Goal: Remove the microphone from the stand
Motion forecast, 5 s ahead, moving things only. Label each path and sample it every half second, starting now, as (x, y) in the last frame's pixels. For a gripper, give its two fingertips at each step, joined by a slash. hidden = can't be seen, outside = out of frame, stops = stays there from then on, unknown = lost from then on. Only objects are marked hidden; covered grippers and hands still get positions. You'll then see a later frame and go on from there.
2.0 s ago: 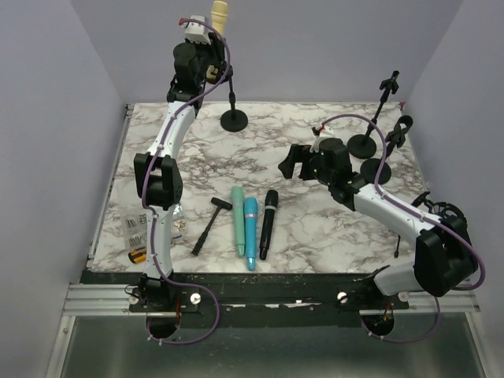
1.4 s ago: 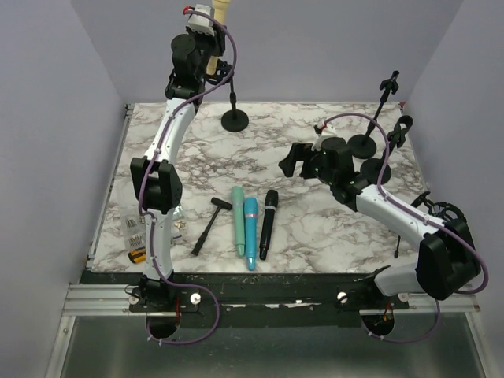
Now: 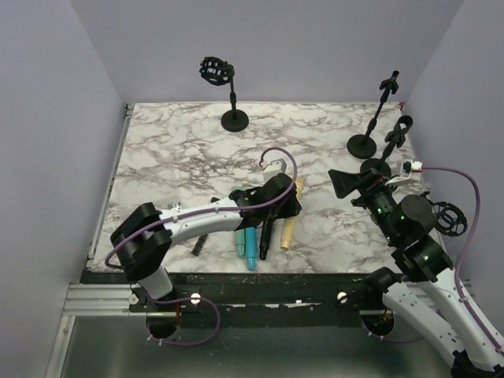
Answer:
cream yellow microphone: (292, 213) (290, 218) (288, 224) (285, 227) (279, 225) stops
robot's left gripper: (290, 208)/(299, 207) (284, 220)/(293, 220) (283, 223)/(292, 223) (281, 224)/(295, 224) (277, 218)/(301, 220) (250, 178)/(273, 178) (202, 115)/(212, 100) (198, 79)/(198, 60) (208, 81)/(210, 61) (208, 94)/(213, 75) (199, 91)/(203, 73)
robot's right gripper: (332, 169)/(352, 174) (329, 175)/(350, 181) (322, 182)/(344, 187) (322, 182)/(344, 187) (319, 183)/(341, 189) (316, 183)/(338, 188) (312, 179)/(334, 183) stops

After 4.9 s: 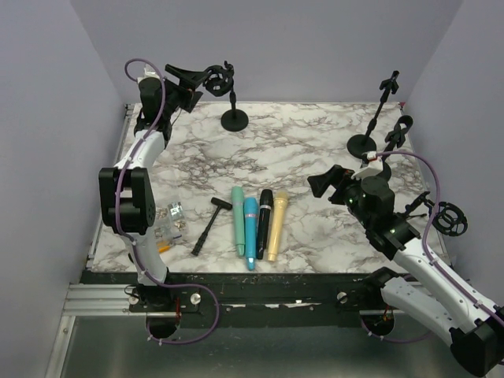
black stand with cage mount: (228, 98) (227, 98) (228, 96) (229, 108) (240, 121) (251, 133) (257, 142) stops
robot's left gripper: (199, 91)/(204, 73) (206, 97)/(209, 82) (218, 83)/(218, 78) (222, 94)/(222, 93) (256, 115)/(256, 114) (249, 130)/(249, 121) (226, 135)/(227, 117) (203, 113)/(215, 105) (200, 132)/(215, 125) stops
robot's right gripper: (311, 177)/(333, 181) (310, 177)/(332, 181) (308, 176)/(331, 181) (296, 176)/(319, 179) (284, 181)/(306, 182) (278, 166)/(301, 165) (269, 125)/(291, 128) (257, 115)/(279, 119) (259, 116)/(278, 120) (260, 117)/(279, 121) (262, 120)/(279, 125)

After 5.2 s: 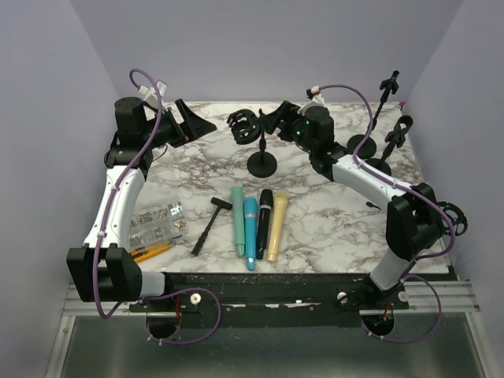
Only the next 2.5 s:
robot's left gripper: (199, 132)/(215, 125) (200, 132)/(215, 126) (201, 132)/(216, 126) (211, 134)/(227, 131) (222, 139)/(241, 153) (170, 176)/(197, 201)
robot's right gripper: (262, 121)/(279, 126) (262, 139)/(279, 144) (262, 137)/(281, 141) (276, 131)/(299, 134) (326, 161)/(351, 162) (365, 183)/(391, 183)

